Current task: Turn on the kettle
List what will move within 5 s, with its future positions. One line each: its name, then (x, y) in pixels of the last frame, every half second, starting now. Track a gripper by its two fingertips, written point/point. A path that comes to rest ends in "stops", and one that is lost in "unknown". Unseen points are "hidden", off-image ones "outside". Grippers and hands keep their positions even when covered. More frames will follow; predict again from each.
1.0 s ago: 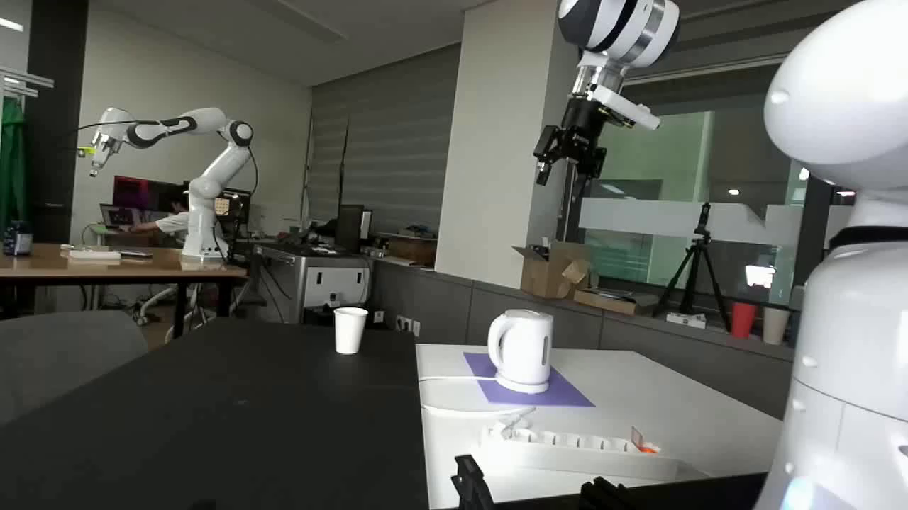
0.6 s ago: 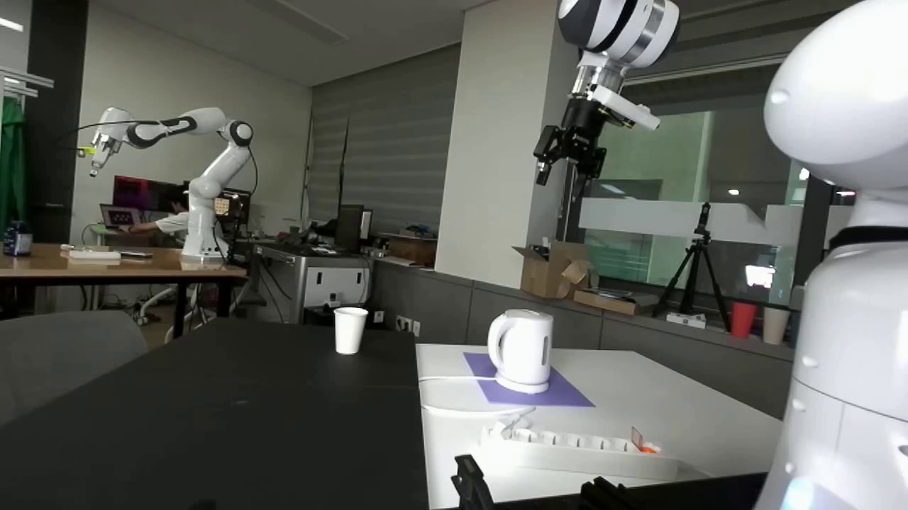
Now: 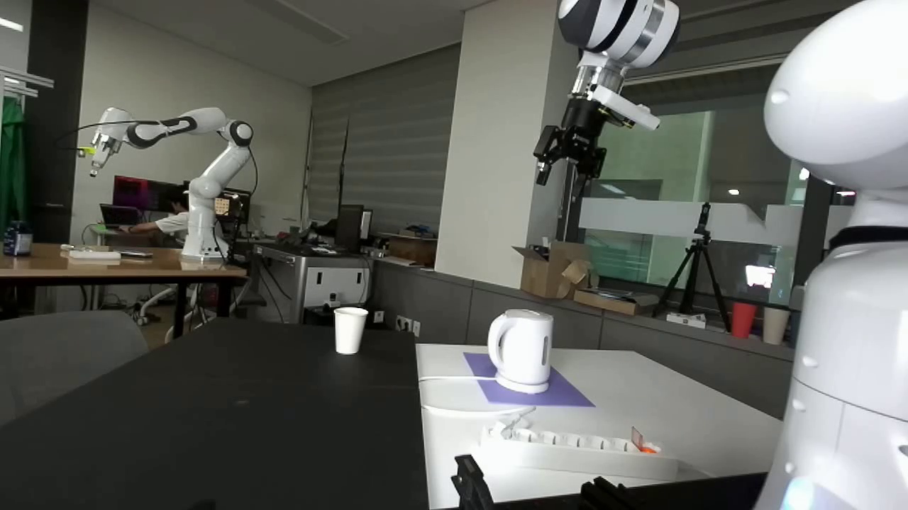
gripper: (574, 195)/(542, 185) (567, 203)/(536, 195) (534, 247)/(511, 246) (519, 282)/(512, 283) (521, 291)/(520, 291) (519, 291)/(519, 291) (517, 293)/(517, 293) (515, 306)/(515, 306) (510, 311)/(510, 311) stops

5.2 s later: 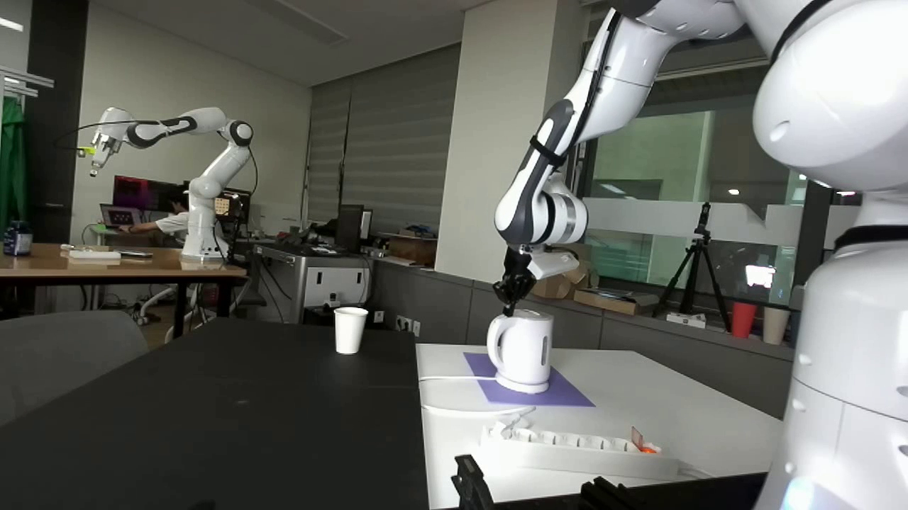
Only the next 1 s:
gripper: (508, 314)/(507, 314) (513, 312)/(513, 312) (506, 290)/(505, 290)

